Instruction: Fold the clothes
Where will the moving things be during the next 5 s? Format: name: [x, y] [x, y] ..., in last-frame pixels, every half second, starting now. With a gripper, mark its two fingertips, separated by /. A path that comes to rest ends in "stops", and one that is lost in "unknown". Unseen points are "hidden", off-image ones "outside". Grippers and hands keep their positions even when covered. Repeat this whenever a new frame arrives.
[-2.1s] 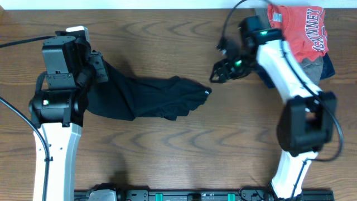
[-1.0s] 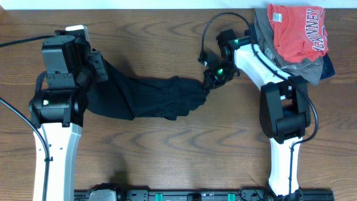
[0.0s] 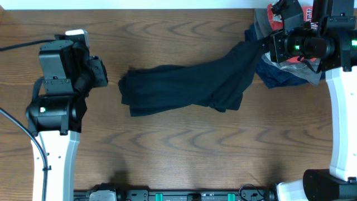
black polo shirt: [194, 84] [194, 84] [194, 84] [194, 84] [194, 84] [194, 84] [194, 84] [190, 79] [176, 67] [162, 64] [185, 74]
robot's left gripper: [87, 62]/[98, 61] [107, 64]/[126, 64] [122, 68]/[141, 72] [125, 68]/[142, 73] [130, 74]/[139, 76] [128, 71]/[138, 73] [132, 74]/[135, 75] [131, 67]/[131, 67] [95, 34]/[96, 34] [53, 34]/[54, 34] [64, 36]/[65, 36]
robot's right gripper: [265, 41]/[265, 41] [264, 42]/[264, 42] [264, 43]/[264, 43] [263, 43]/[263, 43] [263, 43]/[263, 43] [263, 43]/[263, 43] [263, 44]/[263, 44] [263, 44]/[263, 44] [263, 43]/[263, 43] [313, 29]/[313, 29] [317, 35]/[317, 35]

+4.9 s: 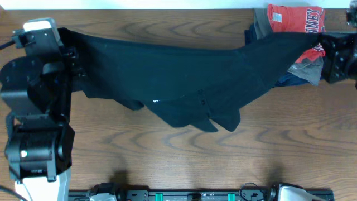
black polo shirt: [187, 77] [178, 60] [194, 87] [191, 113] stops
robot's left gripper: [60, 36]/[61, 36] [73, 38]/[74, 38] [75, 41]/[79, 41] [77, 43]/[79, 43] [98, 71]/[112, 71] [120, 93]/[136, 94] [132, 83]/[146, 86] [132, 85]/[146, 88] [136, 87]/[142, 88] [139, 87]/[140, 87] [136, 82]/[137, 82]
robot's right gripper: [321, 36]/[321, 36] [314, 36]/[314, 36] [313, 37]/[313, 37] [314, 37]/[314, 37] [285, 51]/[306, 47] [236, 67]/[256, 62] [231, 71]/[250, 68] stops

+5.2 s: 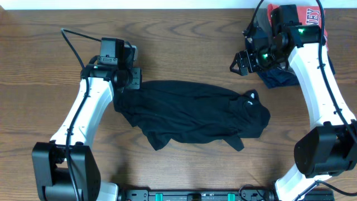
black polo shirt: [191, 113] [191, 113] [191, 113] [191, 113] [191, 113] [191, 113] [191, 113] [191, 113] [186, 109] [177, 102] [177, 102]
robot's left gripper: [134, 77]/[135, 77] [134, 90]/[148, 88] [133, 90]/[146, 87] [133, 89]/[146, 85] [135, 92]/[144, 90] [135, 93]/[143, 91] [136, 93]/[141, 91] [138, 91]/[139, 91] [131, 55]/[132, 55] [120, 33]/[121, 33] [119, 36]/[120, 36]
robot's right gripper: [231, 68]/[250, 65] [231, 67]/[250, 64] [231, 67]/[250, 64] [231, 67]/[250, 64] [231, 67]/[250, 64] [231, 67]/[250, 63] [231, 66]/[250, 63] [231, 66]/[250, 62] [231, 66]/[249, 62] [217, 73]/[235, 66] [211, 83]/[226, 77]

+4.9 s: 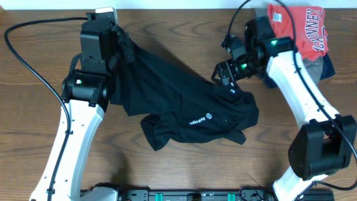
black polo shirt: [177, 102] [177, 102] [176, 100] [170, 67] [163, 40] [163, 28] [165, 20] [167, 12] [171, 28] [175, 53] [180, 77]
robot's left gripper: [119, 35]/[120, 35] [118, 39]/[119, 39] [117, 39]/[118, 39] [70, 23]/[71, 23] [43, 14]/[44, 14] [30, 16]/[32, 16] outside outside [88, 68]/[88, 68] [94, 100]/[95, 100] [98, 126]/[99, 126]
robot's right gripper: [212, 79]/[230, 72] [213, 88]/[223, 83] [214, 81]/[214, 81] [252, 6]/[252, 6] outside outside outside outside [251, 36]/[251, 36] [247, 63]/[247, 63] [252, 105]/[252, 105]

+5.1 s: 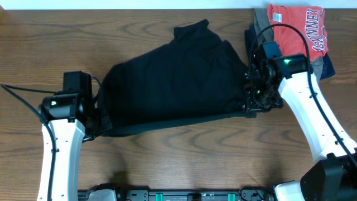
robot's left gripper: [99, 129]/[100, 128] [101, 115]/[101, 114] [105, 113]/[105, 113] [99, 110]/[114, 104] [90, 81]/[110, 75] [97, 67]/[116, 66] [102, 67]/[117, 68] [111, 71]/[111, 71] [102, 63]/[102, 63] [103, 69]/[103, 69] [102, 68]/[103, 68]
robot's right gripper: [252, 109]/[252, 109] [241, 82]/[241, 82] [229, 67]/[229, 67] [222, 67]/[231, 65] [224, 37]/[236, 32] [223, 30]/[235, 25] [222, 32]/[232, 27] [220, 28]/[228, 24] [198, 24]/[210, 18] [196, 32]/[205, 29] [202, 32]/[202, 32]

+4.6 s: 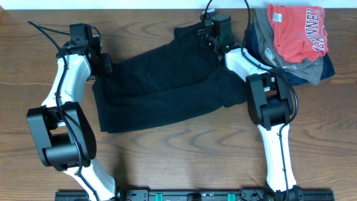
black polo shirt: [175, 84] [175, 84] [175, 83] [175, 82] [175, 81] [176, 85] [177, 93] stops
robot's left gripper: [103, 69]/[103, 69] [102, 67]/[103, 67] [101, 64]/[101, 64] [101, 65]/[101, 65] [101, 64]/[101, 63] [100, 71]/[101, 71] [103, 88]/[103, 88] [98, 98]/[111, 96] [100, 100]/[118, 96] [98, 97]/[118, 92] [85, 91]/[113, 84]
robot's right gripper: [197, 33]/[204, 31] [205, 31]/[205, 31] [209, 12]/[218, 9] [195, 30]/[205, 26] [203, 22]/[203, 22] [219, 33]/[219, 33] [223, 50]/[223, 50] [215, 58]/[220, 57] [208, 52]/[231, 45] [220, 30]/[251, 18] [233, 52]/[265, 47]

